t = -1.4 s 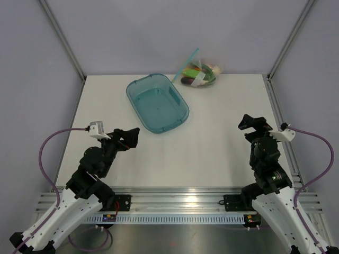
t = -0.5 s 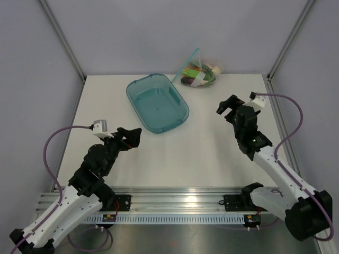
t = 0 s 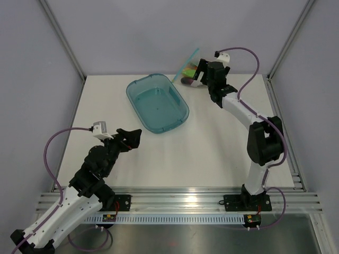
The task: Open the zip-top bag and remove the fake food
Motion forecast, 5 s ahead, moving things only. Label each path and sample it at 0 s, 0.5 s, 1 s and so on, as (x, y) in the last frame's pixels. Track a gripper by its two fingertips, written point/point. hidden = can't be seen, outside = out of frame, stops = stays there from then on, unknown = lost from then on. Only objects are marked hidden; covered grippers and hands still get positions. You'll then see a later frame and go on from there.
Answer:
clear zip-top bag of fake food: (198, 71) (201, 78) (205, 85) (208, 92) (212, 111) (210, 119) (204, 127) (194, 135) stops
robot's left gripper: (126, 132)/(140, 129) (127, 133)/(141, 130) (129, 134)/(143, 131) (131, 134)/(145, 131) (133, 132)/(148, 132) (154, 134)/(168, 139) (159, 130)/(173, 137) (154, 127)/(169, 134) (147, 129)/(163, 133) (131, 131)/(147, 129) (123, 134)/(138, 129)
robot's right gripper: (197, 72)/(213, 76) (194, 69)/(208, 71) (204, 67)/(204, 67) (215, 82)/(215, 82) (226, 109)/(226, 109) (220, 115)/(220, 115) (212, 117)/(212, 117) (209, 119)/(217, 120) (194, 124)/(207, 122) (168, 127)/(182, 123) (164, 129)/(178, 130)

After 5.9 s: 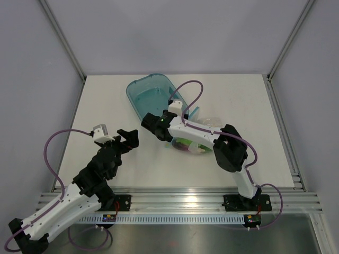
clear zip-top bag of fake food: (195, 135) (195, 135) (197, 133) (195, 129) (189, 127) (184, 126) (181, 127) (178, 129) (176, 135) (174, 141) (173, 143)
robot's left gripper: (120, 136)/(136, 130) (121, 136)/(136, 130) (121, 136)/(137, 130) (130, 132)/(146, 131) (145, 131)/(159, 139) (152, 133)/(164, 146) (155, 135)/(164, 144) (158, 137)/(162, 141) (156, 138)/(156, 138) (159, 138)/(159, 138) (162, 140)/(162, 140)
robot's right gripper: (175, 125)/(186, 127) (179, 127)/(185, 128) (183, 128)/(183, 128) (184, 123)/(184, 123) (180, 117)/(180, 117) (178, 115)/(178, 115) (177, 116)/(177, 116) (176, 117)/(176, 117) (175, 119)/(175, 119) (179, 122)/(186, 122) (170, 139)/(180, 129)

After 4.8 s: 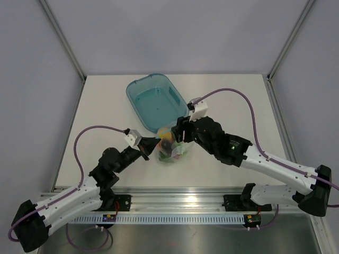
clear zip-top bag of fake food: (174, 142) (173, 143) (173, 143) (173, 143) (173, 143) (173, 143) (173, 143) (173, 143) (173, 144) (170, 148) (167, 149)
robot's left gripper: (160, 138)/(160, 138) (165, 141)/(165, 141) (163, 140)/(163, 140) (162, 140)/(162, 140) (162, 140)/(162, 140) (164, 141)/(164, 141) (164, 141)/(164, 141) (164, 141)/(164, 141) (163, 141)/(163, 141) (158, 142)/(158, 142) (148, 137)/(148, 137)
robot's right gripper: (173, 128)/(184, 124) (169, 141)/(176, 127) (162, 139)/(168, 122) (166, 137)/(171, 121) (169, 139)/(172, 128) (166, 139)/(168, 130) (163, 140)/(164, 132) (162, 139)/(162, 136) (162, 137)/(162, 137) (164, 134)/(164, 134) (168, 136)/(168, 136)

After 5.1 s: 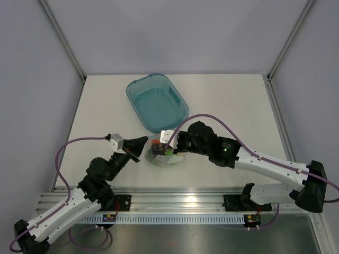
clear zip-top bag of fake food: (166, 149) (168, 150) (169, 150) (169, 150) (168, 150) (165, 150) (159, 149) (154, 148) stops
robot's left gripper: (147, 137)/(147, 137) (143, 132)/(154, 140) (151, 133)/(160, 144) (156, 138)/(158, 139) (155, 137)/(155, 137) (147, 134)/(147, 134) (137, 132)/(137, 132) (131, 133)/(131, 133) (129, 133)/(129, 133) (134, 131)/(134, 131) (139, 131)/(139, 131)
robot's right gripper: (169, 138)/(169, 138) (170, 140)/(170, 140) (171, 139)/(171, 139) (172, 140)/(172, 140) (171, 139)/(171, 139) (169, 139)/(169, 139) (171, 138)/(171, 138) (177, 137)/(177, 137) (182, 138)/(182, 138) (178, 138)/(180, 133) (164, 135)/(166, 131)

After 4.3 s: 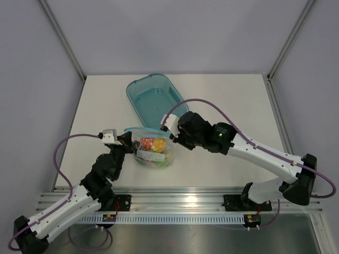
clear zip-top bag of fake food: (152, 147) (154, 147) (156, 148) (157, 148) (156, 148) (157, 146) (163, 143) (169, 140) (180, 136) (200, 131) (201, 131)
robot's left gripper: (130, 131)/(130, 131) (137, 131)/(137, 131) (139, 131)/(139, 131) (139, 132)/(139, 132) (139, 132)/(139, 132) (136, 131)/(142, 133) (132, 130)/(146, 130) (145, 133)/(155, 129) (143, 134)/(152, 129) (140, 135)/(152, 130) (149, 134)/(163, 133)
robot's right gripper: (181, 141)/(183, 137) (171, 134)/(173, 129) (161, 134)/(162, 130) (157, 137)/(159, 132) (157, 135)/(159, 130) (159, 131)/(159, 131) (166, 120)/(166, 120) (168, 117)/(168, 117) (176, 115)/(176, 115) (207, 105)/(207, 105) (204, 110)/(204, 110)

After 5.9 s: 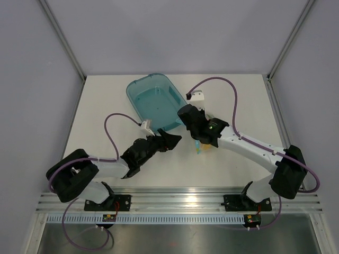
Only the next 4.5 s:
robot's left gripper: (172, 138)/(181, 136) (177, 134)/(184, 131) (185, 126)/(190, 124) (187, 125)/(187, 125) (182, 128)/(182, 128) (176, 133)/(176, 133) (164, 138)/(174, 131) (169, 138)/(179, 131) (178, 133)/(183, 130) (179, 135)/(179, 135)

